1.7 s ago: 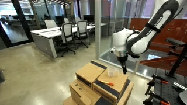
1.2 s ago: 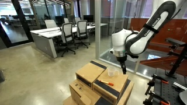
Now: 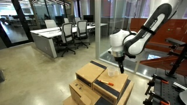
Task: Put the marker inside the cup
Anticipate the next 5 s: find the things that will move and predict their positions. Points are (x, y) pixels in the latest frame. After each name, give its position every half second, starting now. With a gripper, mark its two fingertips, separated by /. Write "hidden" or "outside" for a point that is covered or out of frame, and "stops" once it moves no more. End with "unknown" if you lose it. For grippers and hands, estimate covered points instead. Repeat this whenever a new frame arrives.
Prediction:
gripper: (120, 65)/(122, 73) (118, 65)/(120, 72) (119, 65)/(120, 73) (115, 67)/(116, 75) (112, 68)/(113, 76) (112, 68)/(113, 76) (112, 67)/(113, 75) (111, 67)/(111, 75) (111, 67)/(111, 75) (111, 67)/(111, 74) (110, 68)/(110, 76)

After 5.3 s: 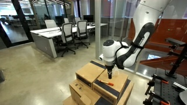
gripper: (109, 70)/(110, 78) (108, 72)/(109, 80) (108, 73)/(108, 81) (107, 73)/(108, 81) (108, 73)/(108, 82) (108, 75)/(108, 83) (107, 76)/(108, 84) (107, 78)/(107, 86) stops

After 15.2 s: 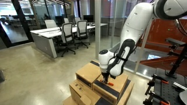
orange marker: (107, 83) (107, 83) (107, 83) (111, 82) (110, 80) (110, 77) (109, 75) (108, 73) (107, 72) (106, 72) (106, 71)
gripper: (107, 82)/(106, 83) (107, 82)/(106, 83) (106, 82)/(106, 83) (110, 81)/(109, 83) (110, 79)/(110, 80) (109, 77)/(109, 78) (108, 74)/(108, 76) (107, 72)/(106, 74) (106, 72)/(106, 73) (106, 71)/(105, 72) (105, 69)/(105, 70)

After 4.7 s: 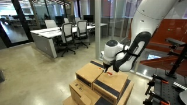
orange marker: (106, 71) (107, 70) (107, 68) (108, 66) (108, 64) stops
gripper: (106, 71)/(105, 72) (106, 68)/(105, 69) (106, 67)/(105, 68) (107, 65)/(107, 66) (108, 63)/(107, 64) stops

